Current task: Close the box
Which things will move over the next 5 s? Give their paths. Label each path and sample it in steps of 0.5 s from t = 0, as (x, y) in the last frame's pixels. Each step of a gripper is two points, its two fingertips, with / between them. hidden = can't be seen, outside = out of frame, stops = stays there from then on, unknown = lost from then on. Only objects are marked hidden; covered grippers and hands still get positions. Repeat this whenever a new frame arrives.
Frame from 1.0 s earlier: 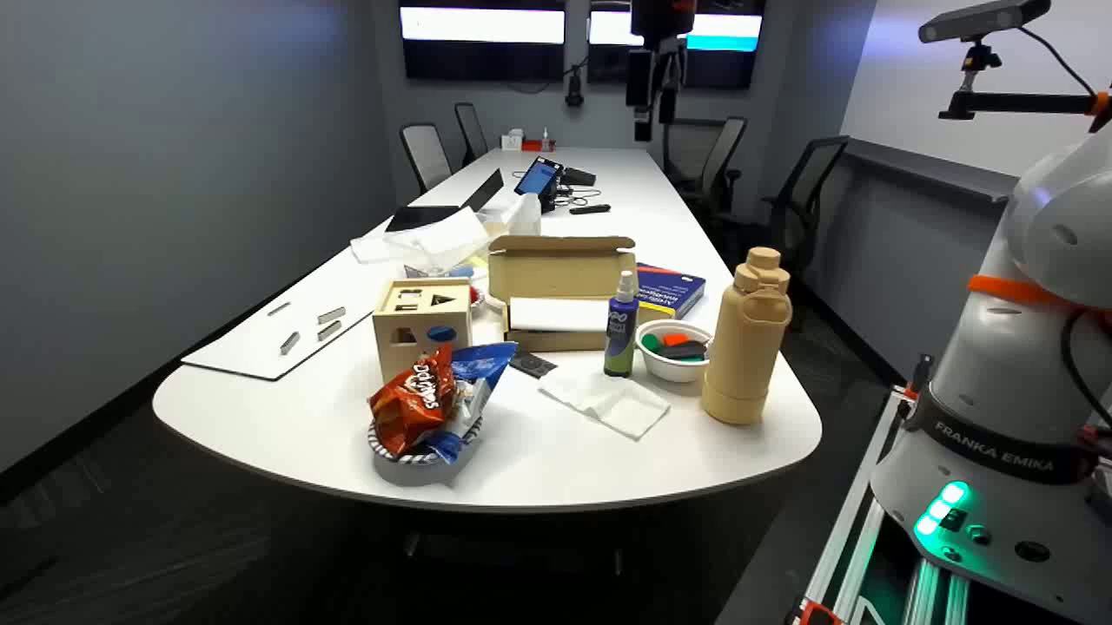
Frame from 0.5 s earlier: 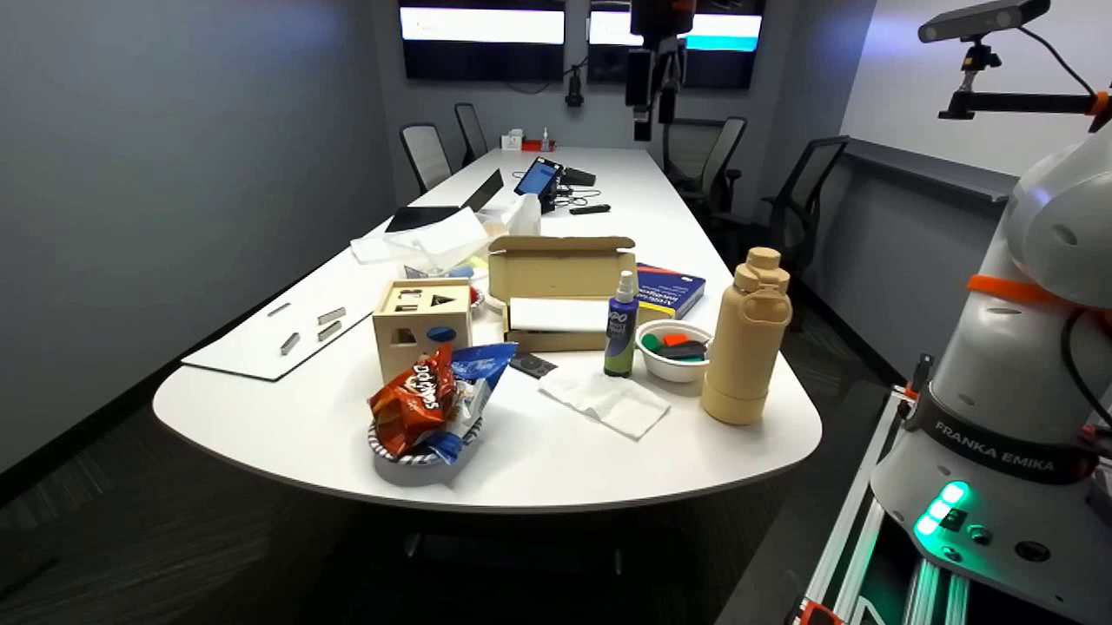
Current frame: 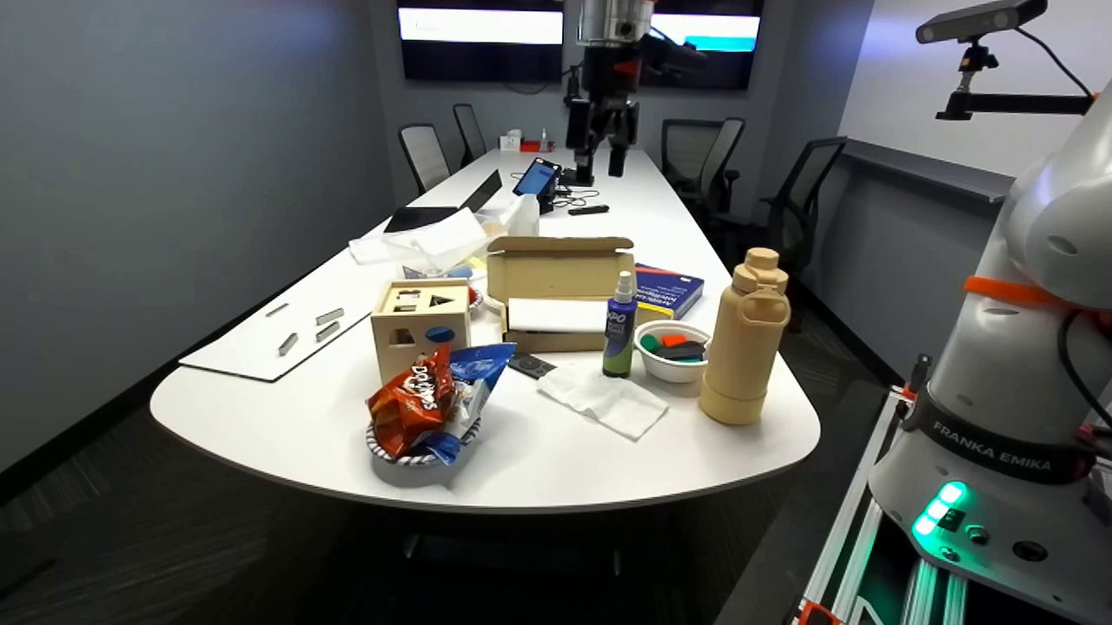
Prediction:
gripper: (617, 175)/(588, 183) (569, 191)/(531, 198) (579, 190)/(540, 198) (583, 219)/(545, 228) (586, 216)/(548, 222) (593, 223)/(555, 228) (595, 234)/(558, 239) (600, 247)/(563, 252) (607, 249)/(569, 255) (613, 257)/(573, 264) (613, 267)/(572, 276)

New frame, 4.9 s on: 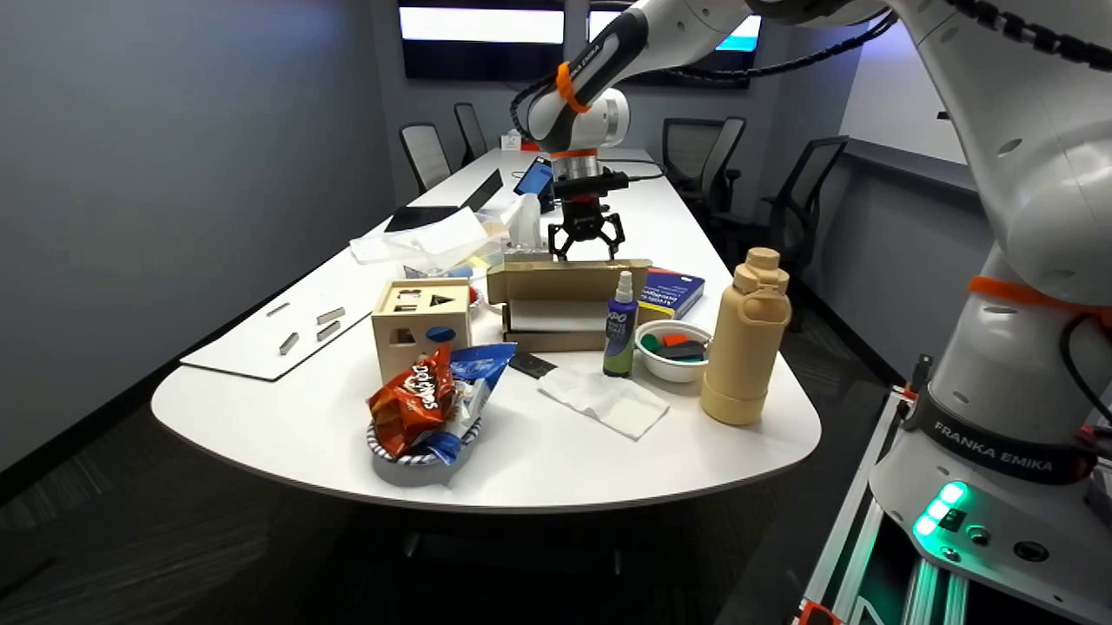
brown cardboard box with hinged lid: (565, 304) (566, 317) (567, 322) stops
gripper: (613, 266)/(572, 274) (613, 278)/(572, 288) (616, 294)/(576, 305) (616, 299)/(576, 311) (613, 305)/(573, 317) (614, 318)/(574, 329) (617, 323)/(577, 334) (619, 327)/(579, 335) (618, 327)/(578, 334) (614, 317)/(574, 323) (605, 293)/(564, 298)

